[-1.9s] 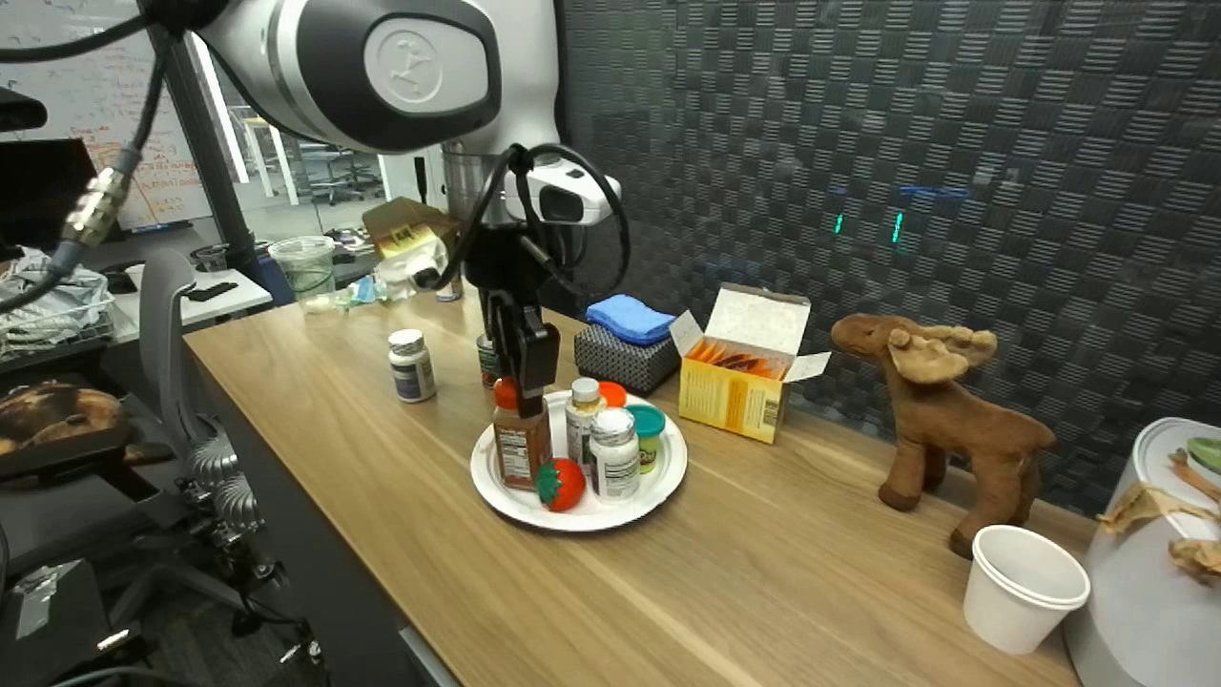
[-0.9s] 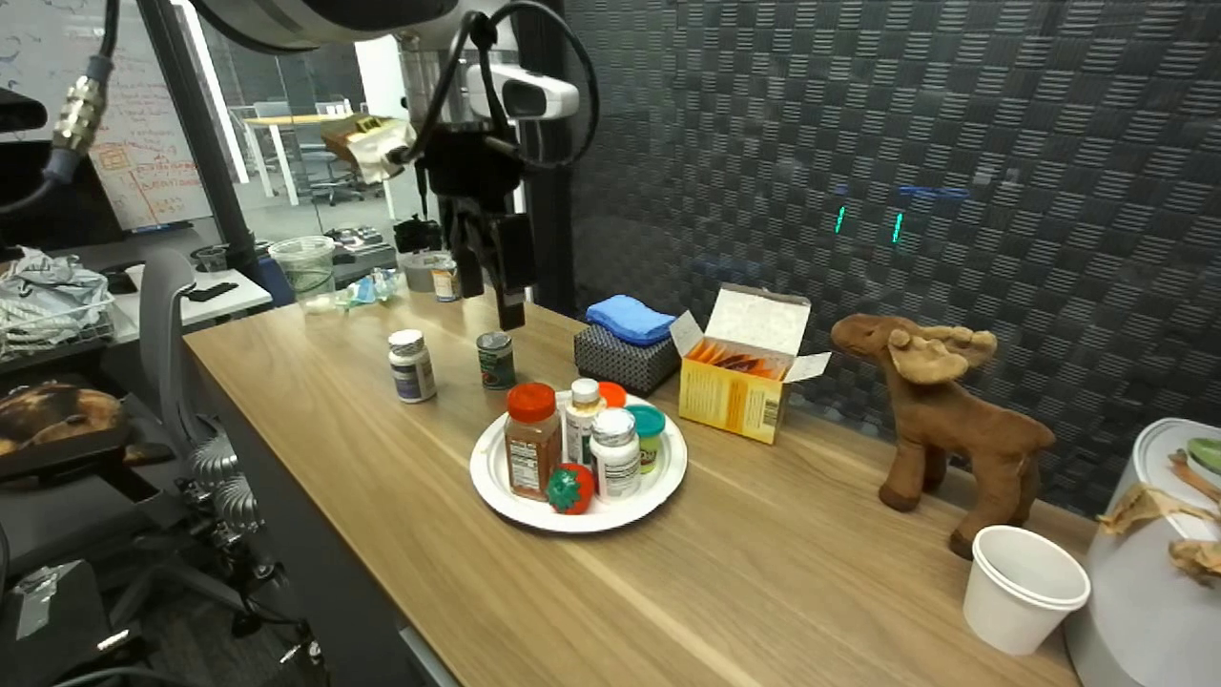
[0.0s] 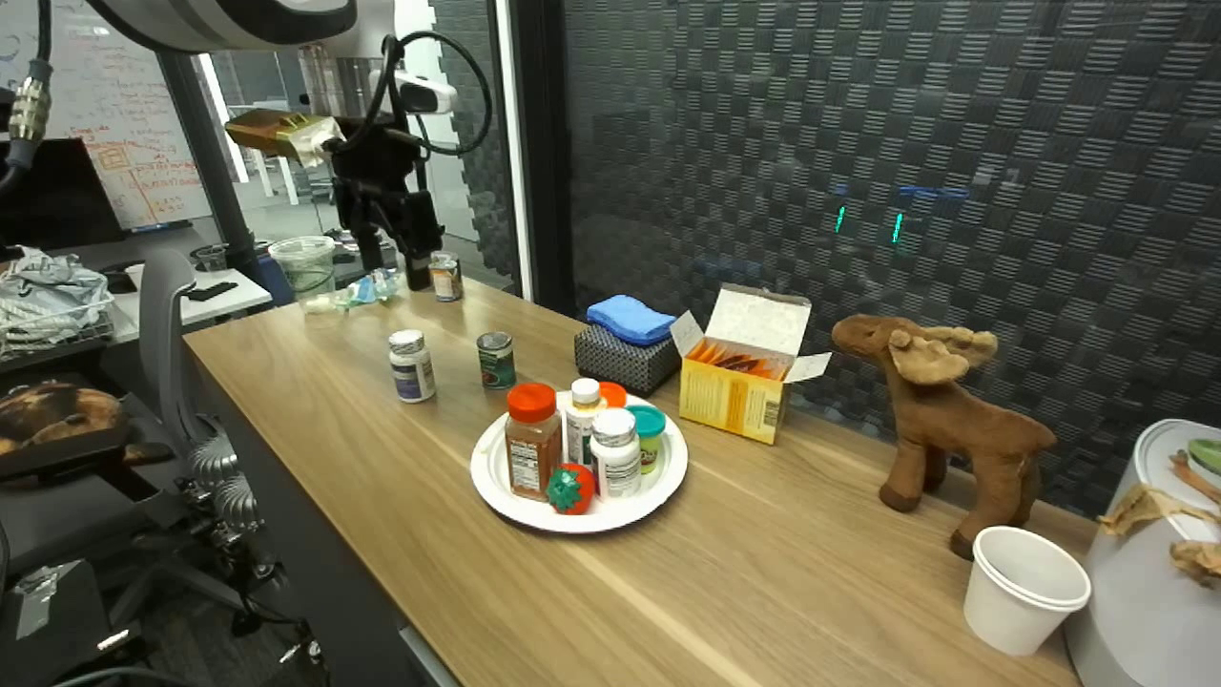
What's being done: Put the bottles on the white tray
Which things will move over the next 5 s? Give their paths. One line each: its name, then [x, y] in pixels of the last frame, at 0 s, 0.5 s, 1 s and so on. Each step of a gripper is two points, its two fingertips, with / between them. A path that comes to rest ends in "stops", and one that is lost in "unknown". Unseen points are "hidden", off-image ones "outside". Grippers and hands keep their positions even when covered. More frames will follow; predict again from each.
white bottle with blue label: [410, 366] [410, 366] [410, 366] [412, 365] [424, 357] [436, 350] [454, 352] [483, 368] [511, 384] [529, 404] [532, 413]
gripper: [422, 287]/[378, 270] [428, 321]/[384, 302] [427, 340]/[383, 320] [426, 348]/[383, 328] [420, 354]/[393, 341] [421, 347]/[401, 337] [474, 324]/[453, 315] [521, 345]/[500, 335] [536, 378]/[516, 366] [534, 399]/[510, 383] [541, 360]/[500, 337]

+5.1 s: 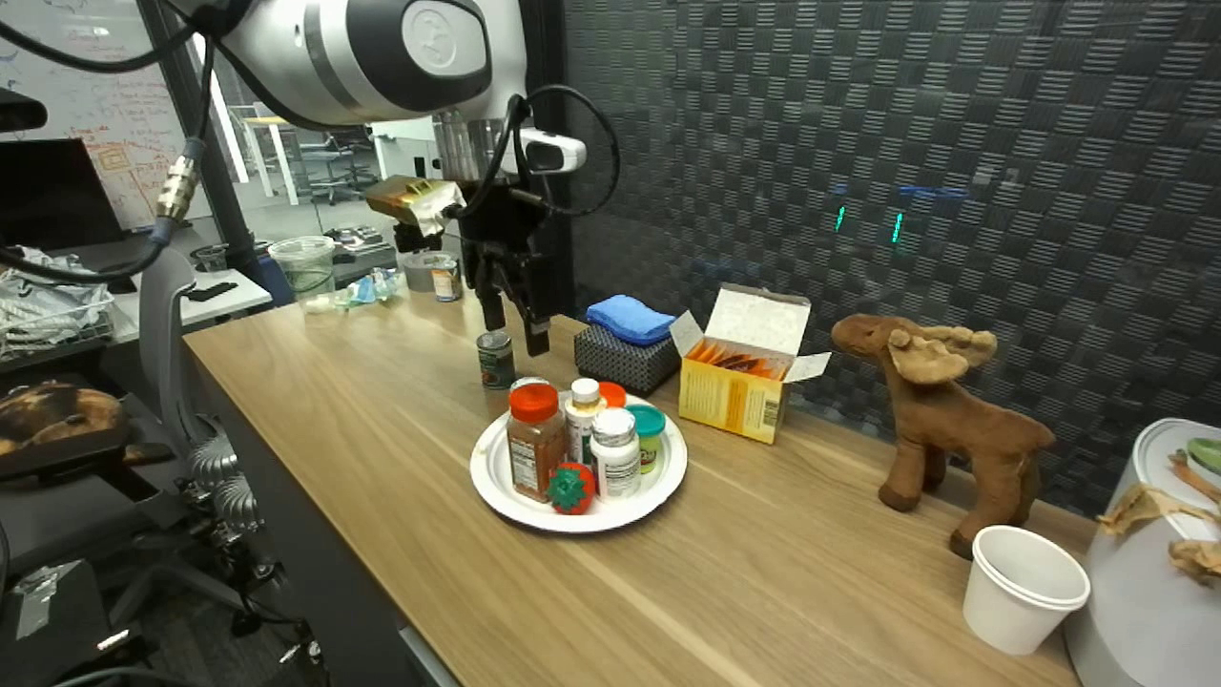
small dark green can: [496, 361] [496, 361] [496, 361] [496, 361] [496, 361] [498, 362] [516, 359] [552, 351] [572, 362] [572, 381] [567, 389]
gripper: [539, 352]/[499, 330] [525, 331]/[483, 313] [516, 328]/[474, 307] [507, 344]/[465, 323] [511, 352]/[469, 332] [516, 358]/[488, 344] [523, 353]/[504, 344] [575, 332]/[556, 323] [588, 356]/[570, 346] [589, 379]/[570, 367] [583, 384]/[565, 373]

